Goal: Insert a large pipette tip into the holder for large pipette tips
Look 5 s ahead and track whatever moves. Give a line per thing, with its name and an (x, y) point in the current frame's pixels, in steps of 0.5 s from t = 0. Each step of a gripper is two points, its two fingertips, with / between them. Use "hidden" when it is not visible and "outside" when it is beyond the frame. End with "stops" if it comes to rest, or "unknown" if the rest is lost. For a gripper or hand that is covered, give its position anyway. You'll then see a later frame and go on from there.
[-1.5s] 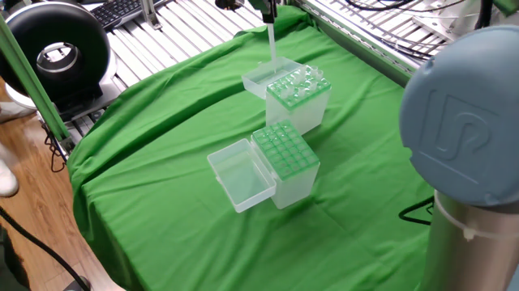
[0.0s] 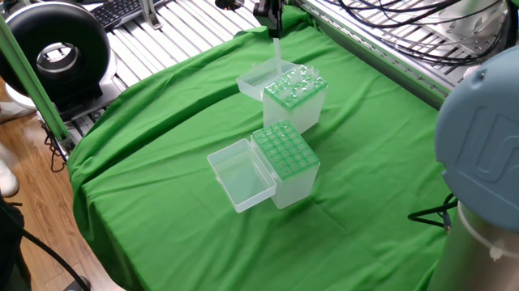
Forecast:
large translucent pipette tip: (278, 57) (278, 55) (276, 54) (272, 57) (271, 62) (269, 66) (279, 100) stops
gripper: (276, 35)/(276, 35) (276, 31)/(276, 31) (274, 32)/(274, 32) (271, 36)/(271, 35) (270, 39)/(270, 39) (268, 48)/(271, 42) (272, 64)/(275, 54) (282, 60)/(282, 60) (299, 34)/(300, 33) (308, 25)/(308, 25) (299, 26)/(299, 25)

